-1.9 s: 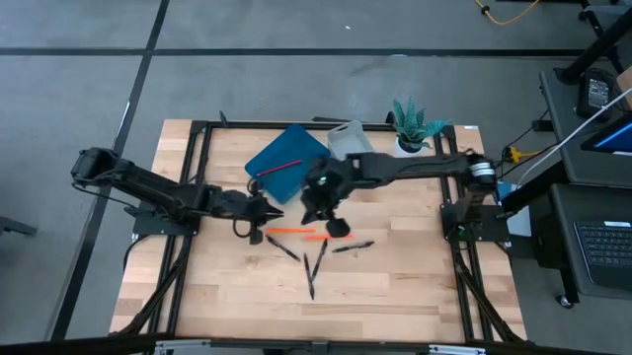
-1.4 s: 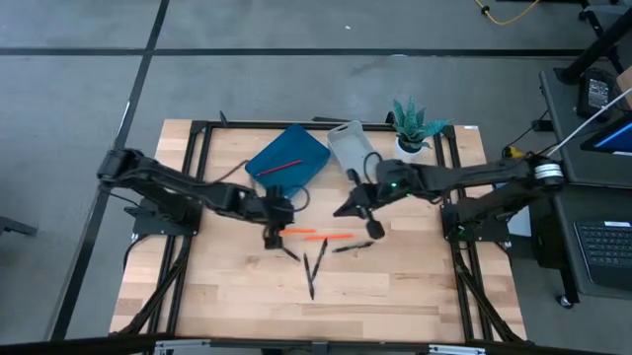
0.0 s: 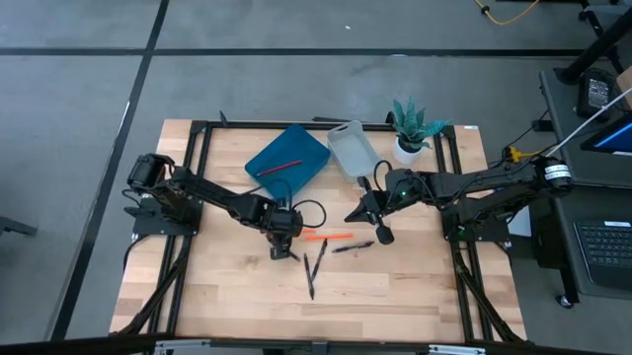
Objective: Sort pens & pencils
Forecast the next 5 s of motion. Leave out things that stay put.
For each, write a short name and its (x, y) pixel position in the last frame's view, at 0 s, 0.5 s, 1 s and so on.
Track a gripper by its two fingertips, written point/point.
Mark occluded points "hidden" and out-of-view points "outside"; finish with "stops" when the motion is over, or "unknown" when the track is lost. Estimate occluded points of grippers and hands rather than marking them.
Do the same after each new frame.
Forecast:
orange pencil: (291, 231) (291, 231) (291, 231) (292, 233) (292, 234) (291, 233) (291, 228) (288, 213) (282, 194) (291, 178) (289, 164)
robot's left gripper: (290, 229)/(291, 237) (288, 229)/(288, 237) (287, 232)/(287, 238) (287, 235)/(287, 237) (286, 235)/(286, 236) (287, 233)/(287, 234) (287, 230)/(287, 231) (288, 215)/(288, 216) (280, 195)/(280, 196) (291, 179)/(292, 180) (290, 164)/(291, 165)

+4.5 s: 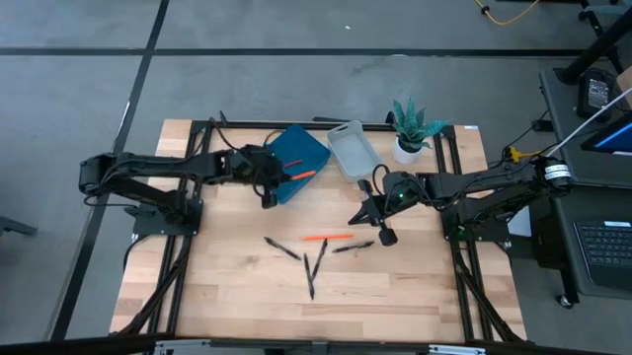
orange pencil: (291, 178) (289, 164) (285, 154) (285, 156) (285, 158) (286, 161) (286, 164) (288, 169) stops
robot's left gripper: (291, 179)/(292, 180) (290, 164)/(291, 165) (286, 155)/(286, 156) (279, 161)/(279, 162) (281, 158)/(281, 159) (285, 162)/(285, 163) (285, 163)/(286, 164) (285, 162)/(286, 165) (296, 167)/(297, 169) (319, 171)/(319, 174) (323, 194)/(322, 197)

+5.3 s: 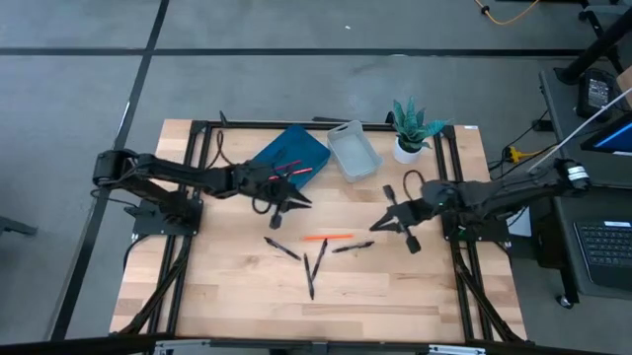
robot's left gripper: (312, 203)/(311, 206) (307, 223)/(305, 226) (316, 221)/(315, 224) (321, 228)/(320, 233) (319, 227)/(318, 234) (316, 235)/(315, 241) (316, 237)/(315, 243) (326, 237)/(325, 244) stops

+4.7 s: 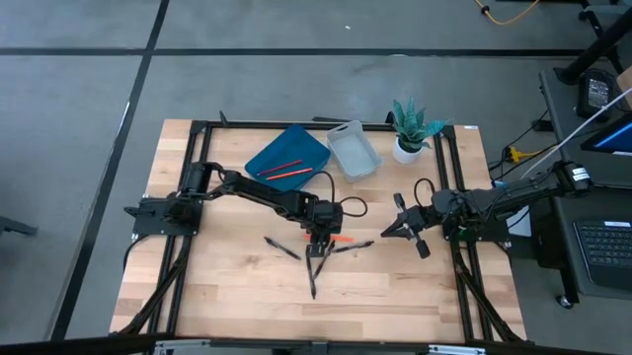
orange pencil: (328, 237) (328, 237) (323, 234) (315, 227) (312, 218) (306, 200) (297, 184) (294, 173) (292, 166) (282, 166) (281, 159)
robot's left gripper: (324, 239)/(324, 241) (324, 239)/(323, 240) (322, 238)/(322, 239) (316, 227)/(316, 227) (314, 221)/(314, 222) (307, 201)/(307, 201) (296, 186)/(296, 187) (293, 175)/(293, 175) (293, 165)/(293, 166) (284, 165)/(284, 166) (282, 159)/(282, 160)
robot's right gripper: (381, 237)/(381, 236) (381, 237)/(381, 236) (381, 237)/(381, 236) (381, 236)/(381, 236) (381, 237)/(381, 236) (381, 237)/(381, 236) (381, 237)/(381, 237) (380, 232)/(380, 232) (380, 233)/(380, 232) (377, 222)/(377, 222) (376, 219)/(376, 218)

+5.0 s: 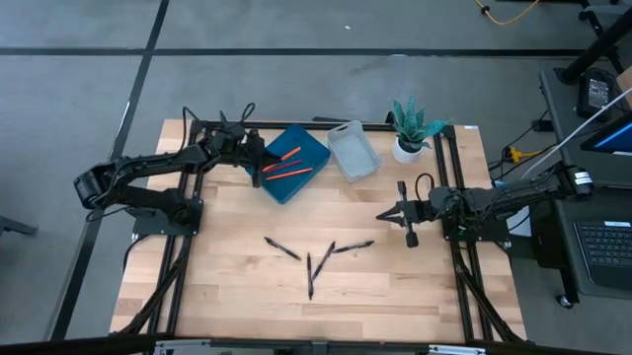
orange pencil: (281, 159) (283, 158) (283, 161) (281, 167) (281, 169) stops
robot's left gripper: (282, 159)/(282, 160) (285, 159)/(285, 160) (282, 162)/(282, 162) (281, 168)/(281, 168) (281, 164)/(282, 167) (290, 163)/(290, 167) (283, 202)/(282, 206) (288, 214)/(286, 219) (288, 219)/(287, 224) (286, 211)/(285, 216) (284, 207)/(284, 212)
robot's right gripper: (376, 219)/(376, 218) (376, 219)/(376, 218) (376, 219)/(376, 218) (376, 219)/(376, 218) (376, 219)/(376, 218) (375, 211)/(375, 210) (375, 212)/(375, 211) (365, 217)/(365, 208) (358, 242)/(358, 233) (358, 251)/(358, 243) (356, 253)/(355, 245)

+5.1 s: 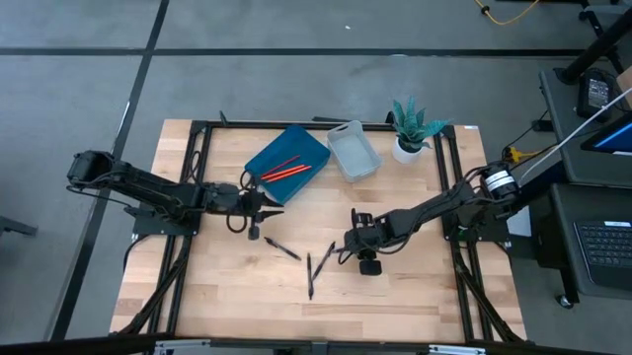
black pen: (354, 247) (353, 248) (351, 242) (344, 225) (351, 201) (362, 184) (372, 168) (365, 158) (355, 153) stops
robot's right gripper: (356, 253)/(355, 245) (357, 250)/(357, 247) (354, 247)/(354, 246) (344, 226)/(344, 224) (351, 204)/(351, 202) (365, 193)/(365, 191) (369, 166)/(370, 164) (356, 147)/(357, 146) (354, 155)/(355, 154) stops

